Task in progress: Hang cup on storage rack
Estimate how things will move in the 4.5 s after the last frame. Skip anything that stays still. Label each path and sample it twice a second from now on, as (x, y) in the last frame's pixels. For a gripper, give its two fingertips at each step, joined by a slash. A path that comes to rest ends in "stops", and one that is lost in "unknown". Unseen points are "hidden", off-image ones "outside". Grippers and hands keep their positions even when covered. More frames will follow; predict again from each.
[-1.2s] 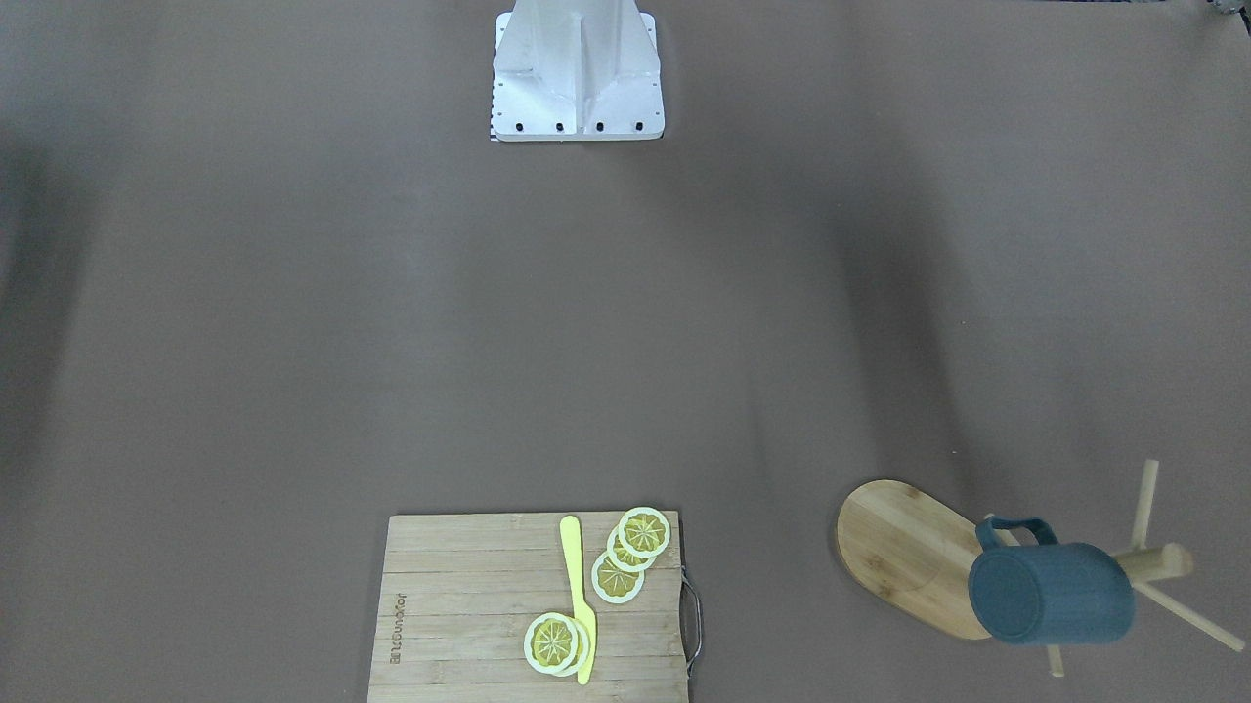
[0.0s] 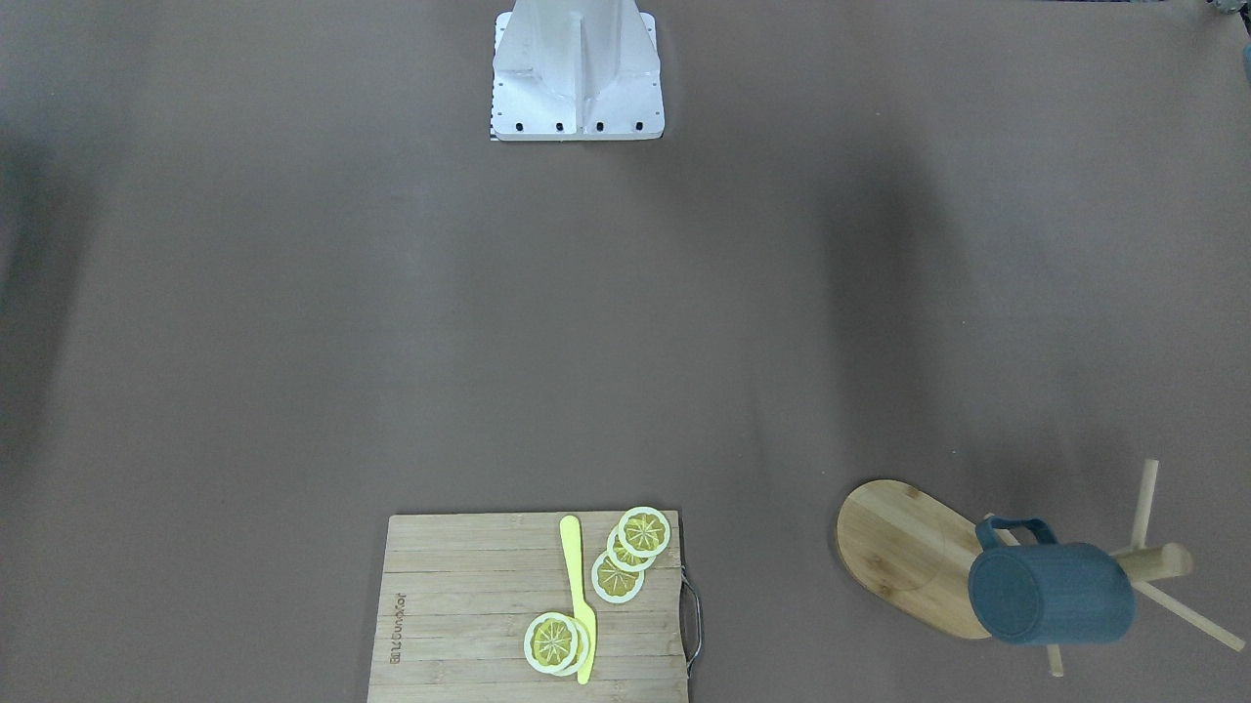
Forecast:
robot's left gripper: outside outside outside/(1235, 230) outside/(1226, 225) outside/(1227, 225) outside/(1229, 224) outside/(1230, 224) outside/(1231, 223) stops

